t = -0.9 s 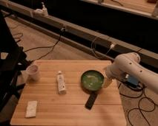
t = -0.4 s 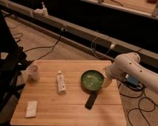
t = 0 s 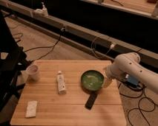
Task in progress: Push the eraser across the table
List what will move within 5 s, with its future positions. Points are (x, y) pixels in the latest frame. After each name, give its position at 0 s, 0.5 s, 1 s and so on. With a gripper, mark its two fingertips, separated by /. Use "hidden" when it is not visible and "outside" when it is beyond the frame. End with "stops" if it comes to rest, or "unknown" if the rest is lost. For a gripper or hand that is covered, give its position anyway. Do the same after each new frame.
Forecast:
dark gray eraser: (91, 101) (91, 101) (91, 101) (91, 101) (91, 101) (91, 101) (91, 101) (89, 101) (88, 101) stops
green bowl: (93, 81) (93, 81) (93, 81) (93, 81) (93, 81) (93, 81) (92, 81) (92, 80) (91, 79) stops
robot's right gripper: (103, 86)/(104, 70) (103, 86)/(104, 70) (103, 83)/(104, 73) (106, 81)/(106, 79) (106, 89)/(106, 88) (104, 97)/(104, 96) (102, 100)/(102, 99) (98, 97)/(98, 96) (92, 96)/(92, 95) (90, 98)/(90, 97) (90, 98)/(90, 97)

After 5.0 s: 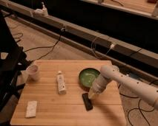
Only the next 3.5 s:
dark gray eraser: (87, 101) (87, 102) (83, 103) (75, 105) (67, 107) (62, 108) (60, 108) (60, 108)
robot's right gripper: (90, 98)/(90, 97) (92, 98)/(92, 97) (89, 102)/(89, 101) (81, 104)/(81, 103) (72, 106)/(72, 105) (66, 106)/(66, 105) (57, 108)/(57, 107) (55, 104)/(54, 103)

